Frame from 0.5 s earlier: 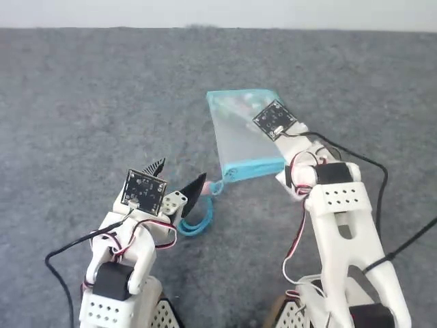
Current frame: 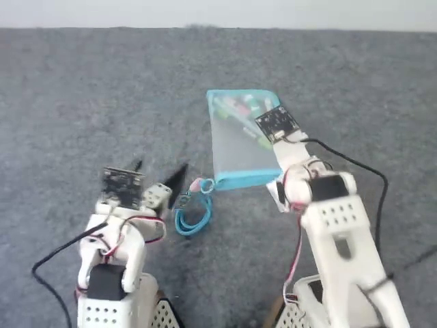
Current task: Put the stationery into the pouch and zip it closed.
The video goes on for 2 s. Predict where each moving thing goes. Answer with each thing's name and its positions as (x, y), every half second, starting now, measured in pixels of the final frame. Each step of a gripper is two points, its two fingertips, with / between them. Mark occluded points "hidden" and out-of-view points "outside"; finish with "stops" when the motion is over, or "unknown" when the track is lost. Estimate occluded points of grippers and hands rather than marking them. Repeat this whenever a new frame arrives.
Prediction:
blue mesh zipper pouch: (250, 139) (251, 152) stops
left gripper: (141, 159)/(188, 163) (134, 152)/(180, 158) (126, 171)/(171, 174) (118, 190)/(163, 190) (113, 201)/(158, 200)
right gripper: (279, 148)/(276, 150) (285, 186)/(281, 189) (305, 199)/(301, 201) (324, 212)/(320, 213) (336, 220)/(332, 220)

